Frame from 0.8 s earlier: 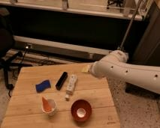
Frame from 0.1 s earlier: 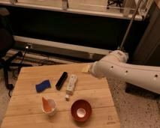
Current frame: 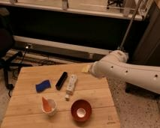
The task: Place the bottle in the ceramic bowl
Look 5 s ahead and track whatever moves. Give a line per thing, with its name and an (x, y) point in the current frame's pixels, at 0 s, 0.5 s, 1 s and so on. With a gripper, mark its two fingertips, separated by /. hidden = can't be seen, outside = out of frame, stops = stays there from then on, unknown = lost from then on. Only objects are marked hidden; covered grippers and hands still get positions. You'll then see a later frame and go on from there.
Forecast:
clear plastic bottle with white cap: (71, 86) (71, 86) (71, 86) (71, 86) (71, 86) (71, 86) (71, 86) (71, 87) (72, 85) (80, 83) (82, 90)
robot's right gripper: (96, 77)/(80, 72) (96, 77)/(80, 72) (96, 77)/(80, 72) (88, 75)/(72, 70) (81, 77)/(65, 75) (77, 80)/(62, 79) (76, 84)/(62, 82) (73, 83)/(66, 83) (70, 82)/(69, 82) (77, 78)/(76, 78) (80, 85)/(79, 85)

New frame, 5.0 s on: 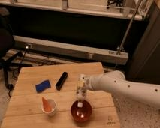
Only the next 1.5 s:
clear plastic bottle with white cap: (82, 90) (83, 99) (82, 100) (84, 100)
red-brown ceramic bowl: (81, 111) (82, 110) (82, 112) (83, 114)
robot's right gripper: (80, 85)/(79, 85) (81, 94)/(78, 95) (85, 97)/(74, 97) (89, 94)/(77, 94)

